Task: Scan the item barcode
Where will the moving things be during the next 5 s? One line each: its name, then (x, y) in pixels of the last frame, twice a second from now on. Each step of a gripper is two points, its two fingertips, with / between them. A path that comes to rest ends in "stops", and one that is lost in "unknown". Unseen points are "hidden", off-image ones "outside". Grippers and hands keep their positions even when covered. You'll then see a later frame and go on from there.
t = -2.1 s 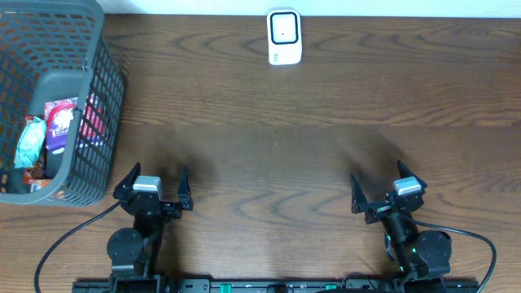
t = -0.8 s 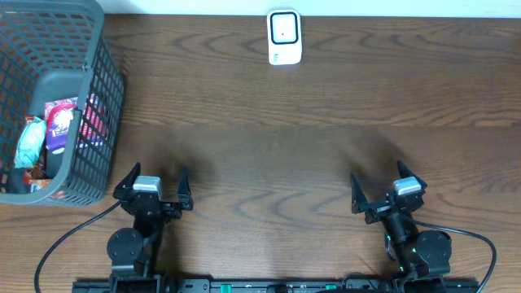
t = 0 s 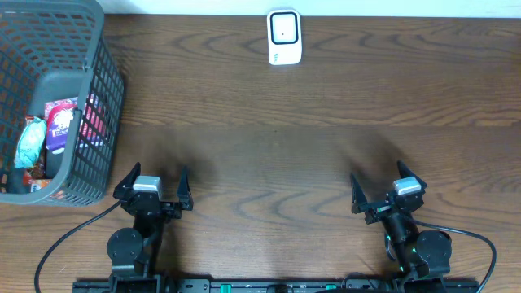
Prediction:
robot's left gripper: (142, 164)/(185, 168) (150, 164)/(191, 169) (163, 156)/(203, 171) (129, 144)/(183, 165) (93, 73)/(156, 82) (23, 1)/(96, 2) outside/(23, 12) outside/(30, 24) outside/(6, 40) outside/(1, 32) outside/(8, 41)

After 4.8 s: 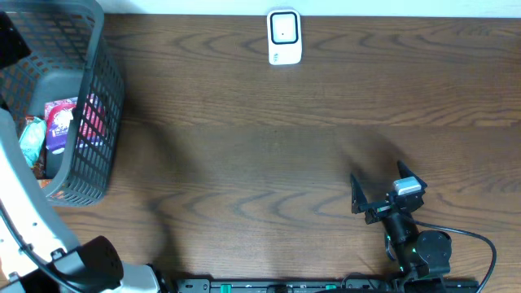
robot's left gripper: outside/(4, 31) outside (2, 115)/(48, 95) (14, 125)/(57, 103) (14, 124)/(56, 103) (14, 124)/(56, 102) (11, 119)/(53, 97) (11, 118)/(53, 96) (30, 123)/(58, 108) (60, 146)/(90, 131) (58, 132)/(90, 115)

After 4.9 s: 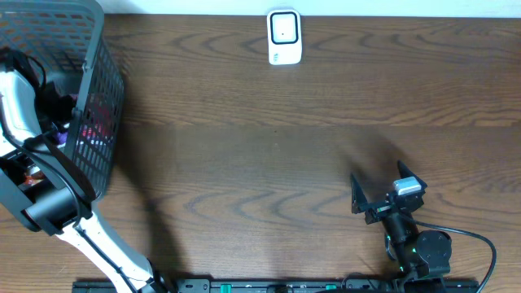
purple packet: (81, 120) (80, 120) (81, 122) (80, 124) (75, 129) (76, 133) (82, 133) (70, 109) (48, 70) (26, 31) (107, 71)
robot's left gripper: (60, 140)/(92, 123) (51, 122)/(83, 106) (72, 131)/(80, 126) (56, 109)/(57, 108) outside (45, 114)/(85, 96) (67, 130)/(106, 121) (88, 127)/(91, 126) (52, 80)/(54, 79) outside outside

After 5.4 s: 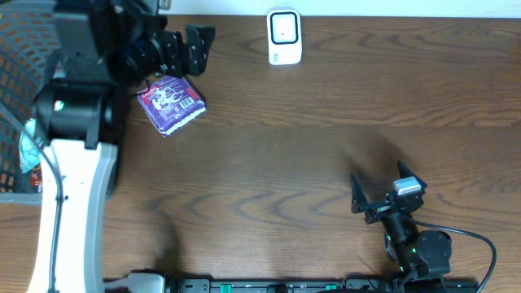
purple packet: (171, 103) (171, 103) (168, 104) (181, 91) (232, 73) (314, 123) (333, 140) (337, 143) stops
robot's left gripper: (169, 25)/(213, 35) (161, 74)/(201, 74) (169, 106)/(204, 104) (180, 106)/(183, 106) (246, 67)/(250, 68) (301, 108)/(332, 122) (244, 60)/(284, 70) outside outside/(39, 50) (18, 134)/(54, 109) (24, 139)/(61, 121)

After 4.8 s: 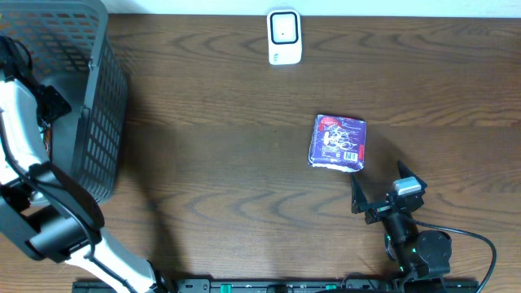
teal packet: (32, 145) hidden hidden hidden (32, 145) hidden hidden hidden hidden (92, 112) (92, 112)
robot's left gripper: (17, 135)/(55, 114) (25, 138)/(61, 123) (30, 145)/(43, 139) (50, 144)/(51, 144) outside/(33, 105) (19, 146)/(59, 129) (38, 145)/(40, 144) (12, 121)/(13, 121) outside (47, 14)/(49, 14) (105, 30)/(106, 29)

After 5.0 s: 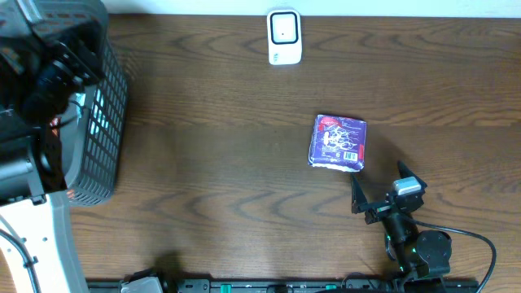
teal packet: (92, 112) (92, 112) (92, 112) (92, 112) (92, 112) (92, 112) (37, 44) (99, 39) (236, 89) (258, 119) (266, 131)
robot's left gripper: (105, 30)/(106, 29) (125, 44)/(153, 40) (14, 69)/(47, 48) (42, 100)/(67, 81) (84, 115)/(105, 103) (93, 112)/(96, 111) (26, 50)/(31, 47) (109, 42)/(115, 41) (236, 92)/(241, 92) (272, 112)/(287, 113) (229, 88)/(264, 87)

